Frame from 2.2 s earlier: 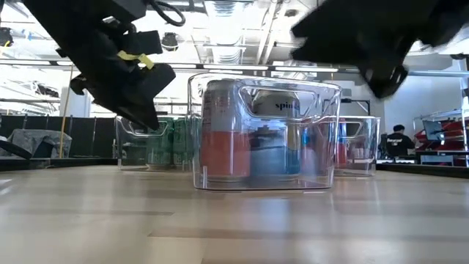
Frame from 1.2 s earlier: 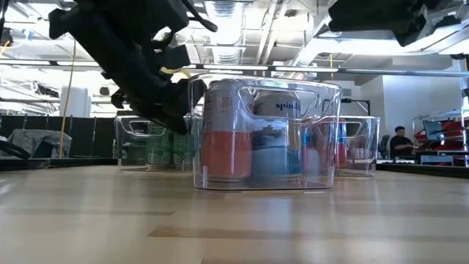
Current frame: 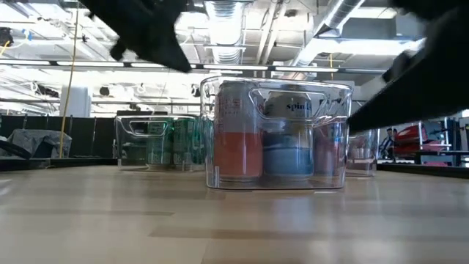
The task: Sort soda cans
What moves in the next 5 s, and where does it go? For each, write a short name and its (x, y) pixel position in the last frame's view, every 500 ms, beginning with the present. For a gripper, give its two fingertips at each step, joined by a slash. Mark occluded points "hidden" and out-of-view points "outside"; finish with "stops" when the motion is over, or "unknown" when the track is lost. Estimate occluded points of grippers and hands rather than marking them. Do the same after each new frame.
clear bin with Spindrift cans: (276, 133) (265, 133) (248, 139) (241, 142) (236, 143) (237, 144) (237, 144) (237, 144) (237, 144) (239, 144) (244, 144)
robot's left gripper: (190, 72)/(190, 72) (169, 23)/(169, 23) (169, 25)/(169, 25) (157, 41)/(157, 41) (141, 59)/(141, 59) (125, 69)/(125, 69) (112, 67)/(112, 67) (94, 109)/(94, 109) (102, 124)/(102, 124) (118, 132)/(118, 132) (124, 140)/(124, 140)
robot's right gripper: (359, 120)/(352, 123) (286, 146)/(287, 146) (245, 127)/(248, 127) (224, 111)/(227, 111) (219, 111)/(223, 111) (226, 110)/(229, 110) (278, 66)/(280, 66) (362, 69)/(363, 70) (382, 96)/(383, 96) (388, 121)/(388, 121) (380, 126)/(380, 126)

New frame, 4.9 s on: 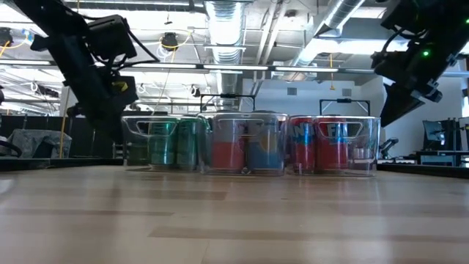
clear bin with green cans: (164, 144) (166, 144) (163, 144) (163, 144) (163, 144) (160, 144) (155, 144) stops
robot's left gripper: (121, 141)/(121, 141) (124, 138)/(124, 138) (125, 131)/(125, 131) (135, 105)/(135, 105) (125, 106)/(125, 106) (123, 104)/(123, 104) (161, 56)/(161, 56) (215, 100)/(215, 100) (216, 117)/(216, 117) (213, 112)/(213, 112) (194, 62)/(194, 62)
robot's right gripper: (381, 124)/(381, 124) (379, 129)/(379, 129) (382, 117)/(382, 118) (365, 119)/(365, 119) (342, 135)/(343, 135) (328, 135)/(329, 136) (336, 105)/(336, 105) (339, 78)/(339, 79) (340, 81)/(340, 81) (348, 89)/(348, 89) (371, 86)/(371, 86)

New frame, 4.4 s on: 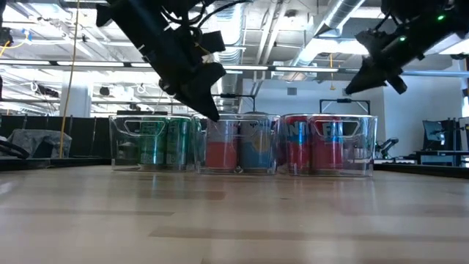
robot's left gripper: (216, 117)/(216, 117) (199, 66)/(199, 66) (176, 63)/(176, 63) (175, 62)/(175, 62) (170, 35)/(170, 35) (159, 15)/(159, 15) (143, 22)/(143, 22) (137, 35)/(137, 35) (145, 39)/(145, 39) (151, 46)/(151, 46) (127, 68)/(127, 68)
robot's right gripper: (344, 88)/(344, 88) (369, 81)/(369, 82) (369, 110)/(369, 110) (357, 120)/(357, 120) (348, 62)/(348, 62) outside outside outside (383, 14)/(382, 14) (383, 18)/(382, 18) (383, 21)/(383, 22)

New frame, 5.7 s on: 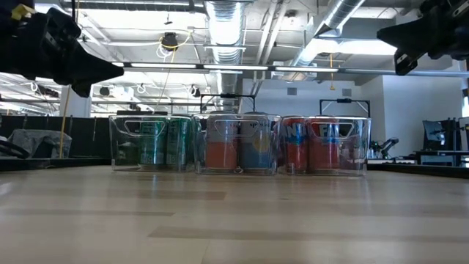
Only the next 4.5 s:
robot's left gripper: (120, 73)/(120, 73) (120, 78)/(120, 78) (118, 80)/(118, 80) (117, 82)/(117, 82) (114, 52)/(114, 52) (115, 62)/(115, 62) stops
robot's right gripper: (381, 34)/(380, 34) (379, 37)/(379, 37) (375, 48)/(375, 48) (375, 54)/(373, 57) (375, 63)/(373, 66) (375, 67)/(373, 70) stops

